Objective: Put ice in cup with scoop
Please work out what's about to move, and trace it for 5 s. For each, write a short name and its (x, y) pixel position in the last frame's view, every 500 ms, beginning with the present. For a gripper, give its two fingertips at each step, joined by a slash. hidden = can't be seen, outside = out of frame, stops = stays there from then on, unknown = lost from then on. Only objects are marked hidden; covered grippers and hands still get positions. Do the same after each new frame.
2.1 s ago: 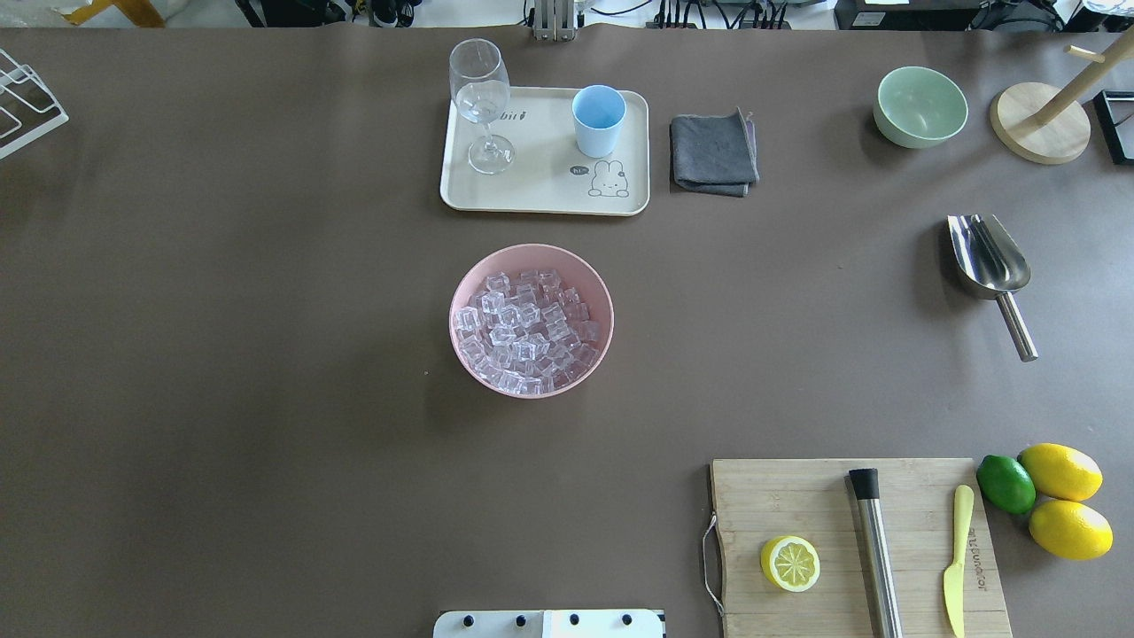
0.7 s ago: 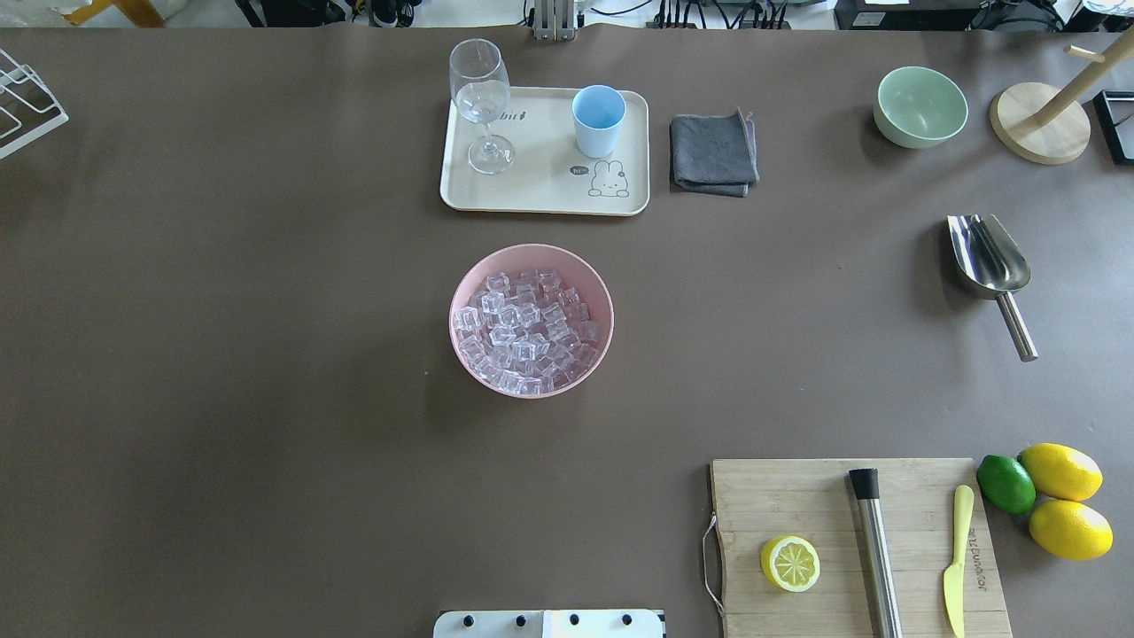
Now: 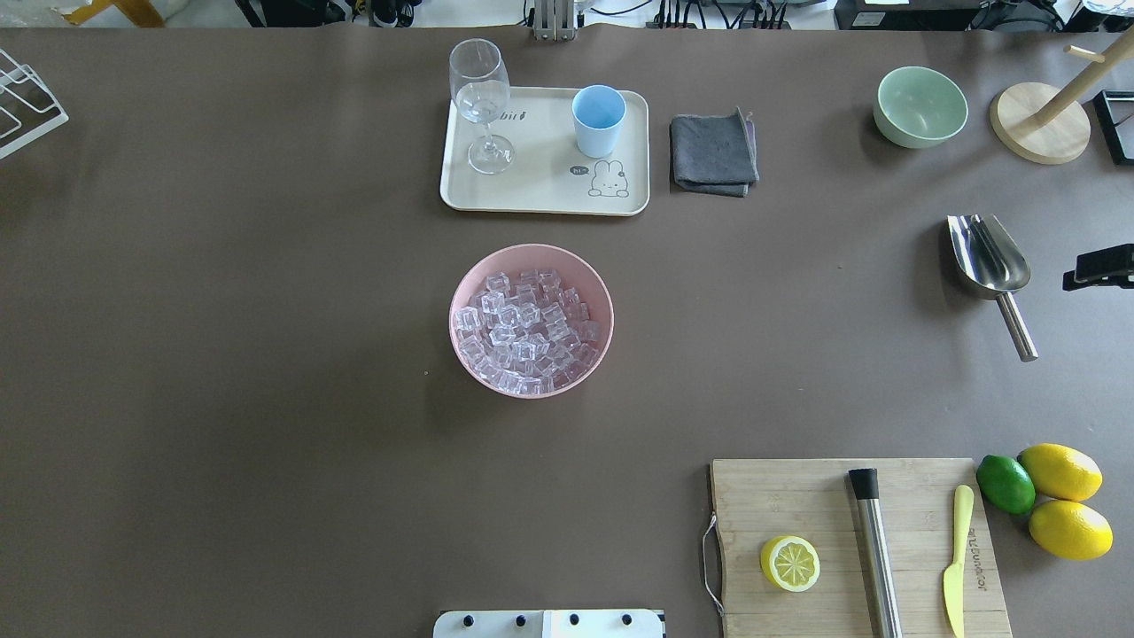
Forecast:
metal scoop: (994, 273) (994, 273) (994, 273) (994, 273) (994, 273) (970, 258) (907, 232) (869, 210) (847, 196) (799, 217) (751, 250)
robot's left gripper: outside outside/(21, 229) (146, 228)/(167, 279) (306, 283)/(310, 345) (414, 339)/(413, 406) (436, 318)/(432, 383) (448, 300)/(443, 363) (448, 302)/(445, 365) (449, 306)/(448, 369) stops
robot's right gripper: (1069, 283)/outside (1001, 316)/(1067, 329) (990, 335)/(1048, 341) (993, 340)/(1047, 344) (1000, 347)/(1020, 349) (993, 339)/(1009, 338) (952, 316)/(967, 311) (915, 287)/(929, 279) (915, 272)/(929, 262) (892, 271)/(901, 256) (855, 287)/(862, 269)

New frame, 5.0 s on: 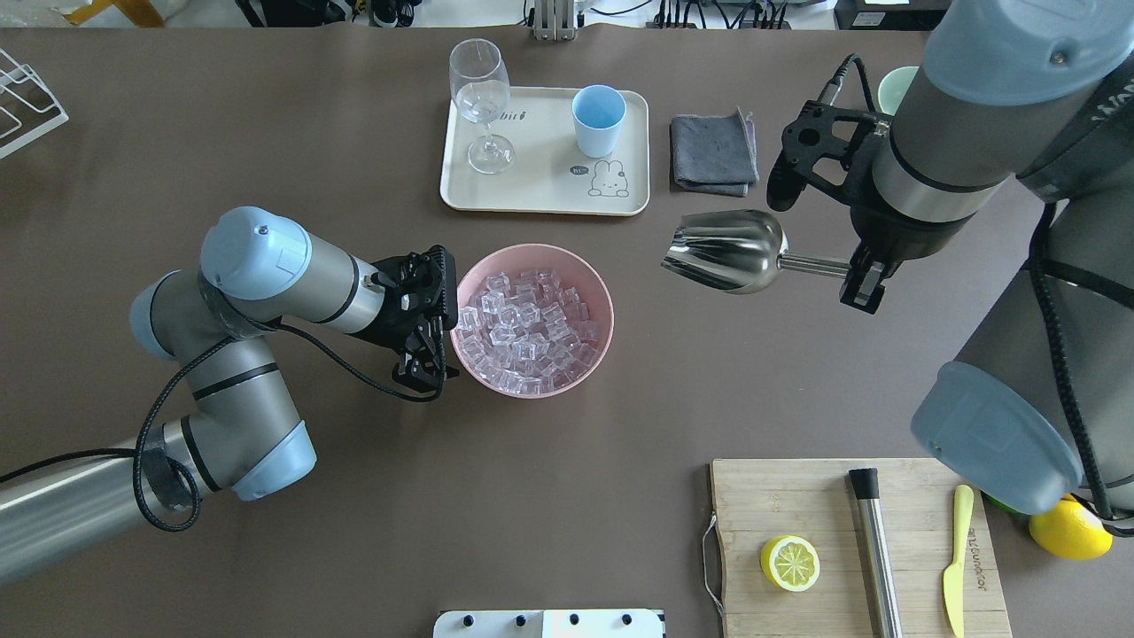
metal scoop: (746, 253) (731, 282) (677, 296) (650, 299) hidden hidden hidden (575, 331) (567, 320) (567, 307) (565, 300)
clear ice cube: (498, 284) (498, 284) (498, 284) (498, 284) hidden hidden hidden (496, 263) (493, 246) (494, 240) (471, 234)
clear ice cube: (493, 303) (493, 303) (493, 303) (491, 302) (487, 299) hidden hidden (478, 277) (473, 264) stops
robot's right gripper: (851, 290)/(859, 272) (838, 313)/(845, 295) (763, 318)/(769, 298) (724, 312)/(729, 293) (696, 323)/(699, 304) (660, 328)/(663, 310) (656, 331)/(659, 314) (677, 338)/(679, 321) (664, 340)/(667, 323) (660, 335)/(664, 319) (653, 333)/(657, 317)

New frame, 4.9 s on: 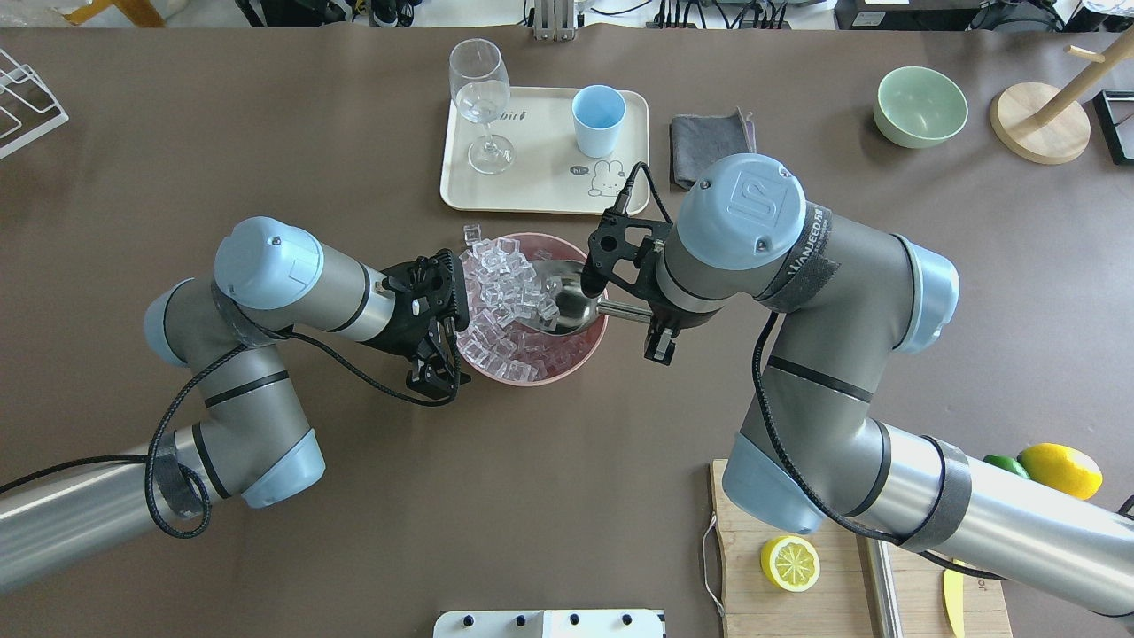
metal scoop: (565, 299) (562, 301) (559, 306) (563, 294) (571, 282) (574, 261) (599, 222) (655, 164) (677, 126) (672, 114) (663, 114)
clear ice cube: (471, 260) (468, 256) (466, 254) (467, 251) (416, 243) stops
robot's left gripper: (458, 318)/(464, 379) (456, 318)/(463, 379) (456, 319)/(462, 380) (454, 320)/(460, 381) (452, 320)/(459, 381) (454, 320)/(461, 381) (460, 318)/(468, 379) (453, 319)/(461, 380) (435, 320)/(443, 380) (417, 301)/(426, 361) (387, 298)/(399, 359)
robot's right gripper: (655, 332)/(660, 317) (645, 339)/(650, 323) (636, 349)/(642, 334) (638, 333)/(644, 319) (648, 322)/(655, 308) (650, 315)/(658, 302) (660, 282)/(669, 271) (713, 224)/(724, 217) (731, 183)/(742, 177) (721, 172)/(732, 167) (704, 166)/(716, 160)

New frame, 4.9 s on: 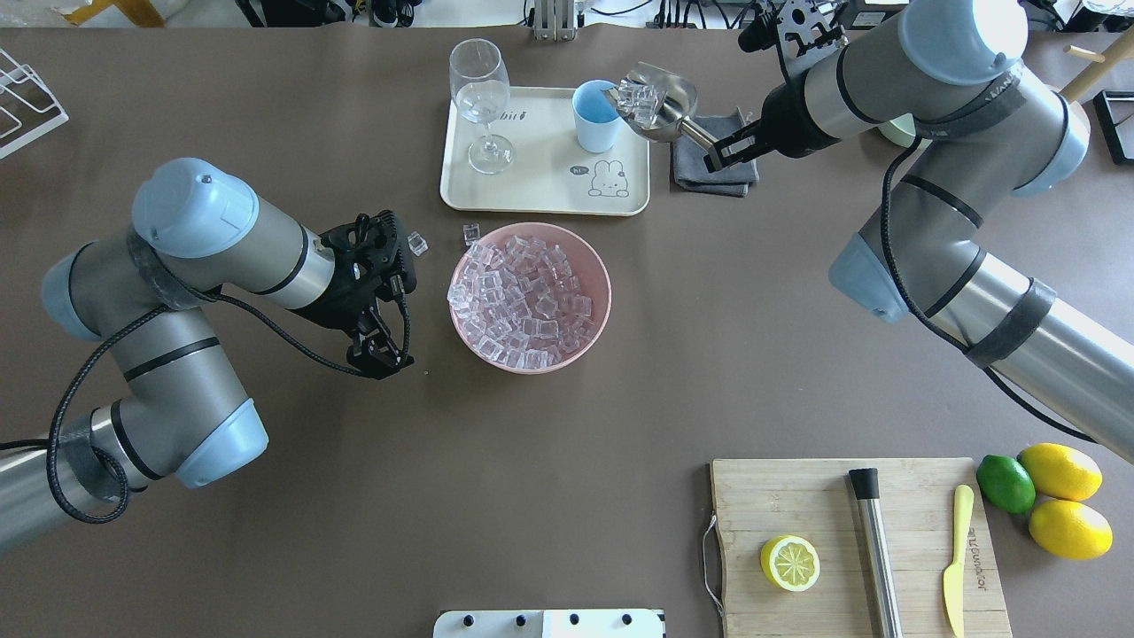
metal scoop: (664, 110) (658, 133) (661, 124) (682, 105) (821, 141) (989, 219) (1030, 293) (1022, 330) stops
robot's left gripper: (394, 300)/(405, 361) (323, 270)/(343, 329) (191, 208)/(230, 253) outside/(22, 185) outside outside outside outside outside outside outside
robot's right gripper: (707, 165)/(719, 160) (701, 178)/(713, 172) (711, 161)/(724, 154) (730, 140)/(743, 133) (879, 187)/(893, 182) (1050, 274)/(1066, 272) (1114, 280)/outside outside outside outside outside

